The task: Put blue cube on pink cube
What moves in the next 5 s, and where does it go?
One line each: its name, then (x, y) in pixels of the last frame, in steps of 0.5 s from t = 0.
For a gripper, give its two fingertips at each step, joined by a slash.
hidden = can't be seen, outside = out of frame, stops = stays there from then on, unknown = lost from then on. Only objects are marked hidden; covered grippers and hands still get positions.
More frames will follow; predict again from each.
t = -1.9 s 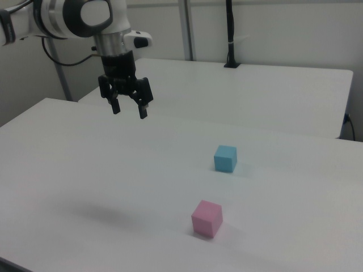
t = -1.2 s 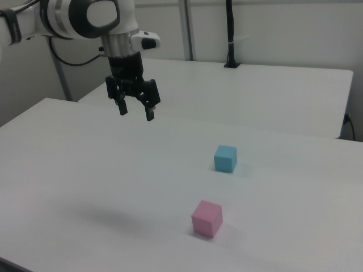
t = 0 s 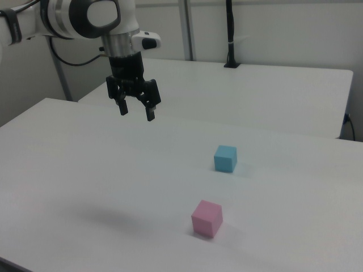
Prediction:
blue cube: (225, 159) (225, 159) (225, 159) (225, 159) (226, 159) (226, 159) (226, 159) (225, 159) (225, 158) (224, 151) (224, 116)
gripper: (151, 120)/(127, 115) (150, 120)/(126, 115) (146, 119)/(121, 114) (169, 115)/(145, 111) (214, 132)/(192, 128) (235, 155)/(213, 153) (237, 154)/(215, 153) (237, 151)/(215, 150) (237, 157)/(216, 156) (234, 154)/(219, 153) (233, 115)/(219, 113)

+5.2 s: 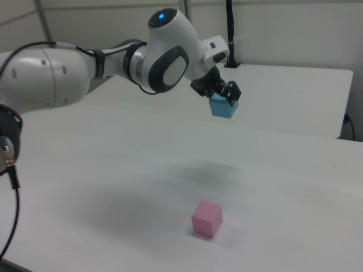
blue cube: (223, 104) (216, 130) (208, 155) (200, 180) (204, 190) (208, 198) stops
gripper: (234, 105)/(219, 103) (212, 123)/(194, 120) (199, 158)/(180, 153) (212, 181)/(194, 177) (219, 198)/(201, 194) (220, 200)/(201, 195) (221, 197)/(201, 192) (221, 199)/(200, 194) (224, 198)/(195, 191) (211, 151)/(182, 145) (174, 128)/(149, 124)

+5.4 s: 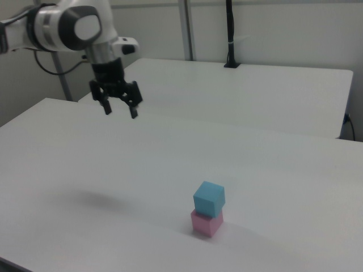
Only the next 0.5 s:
gripper: (135, 117)/(111, 114) (121, 111)/(98, 108)

